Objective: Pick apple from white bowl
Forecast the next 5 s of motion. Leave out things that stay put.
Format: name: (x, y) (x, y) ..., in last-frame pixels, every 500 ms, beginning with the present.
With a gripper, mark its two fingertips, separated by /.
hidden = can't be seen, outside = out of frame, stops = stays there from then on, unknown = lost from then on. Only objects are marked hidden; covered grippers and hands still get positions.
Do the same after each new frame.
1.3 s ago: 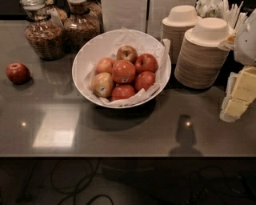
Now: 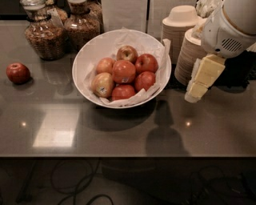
robot gripper: (191, 100)/(195, 36) (173, 93)/(177, 32) (155, 86)/(160, 27) (139, 83)/(144, 26) (132, 87)/(136, 34) (127, 91)/(131, 41) (125, 90)/(129, 45) (125, 92)/(128, 49) (126, 94)/(128, 52) (124, 89)/(126, 56) (122, 84)/(123, 62)

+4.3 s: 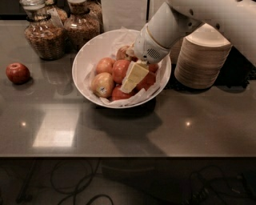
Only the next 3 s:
red apple with sticker: (124, 72) (123, 72) (124, 71) (126, 69) (128, 67) (125, 61) (122, 55)
robot gripper: (125, 91)/(128, 54) (122, 86)/(124, 60) (123, 83)/(124, 61) (125, 82)/(125, 59) (126, 80)/(126, 57) (125, 76)/(123, 51) (123, 72)/(120, 45)

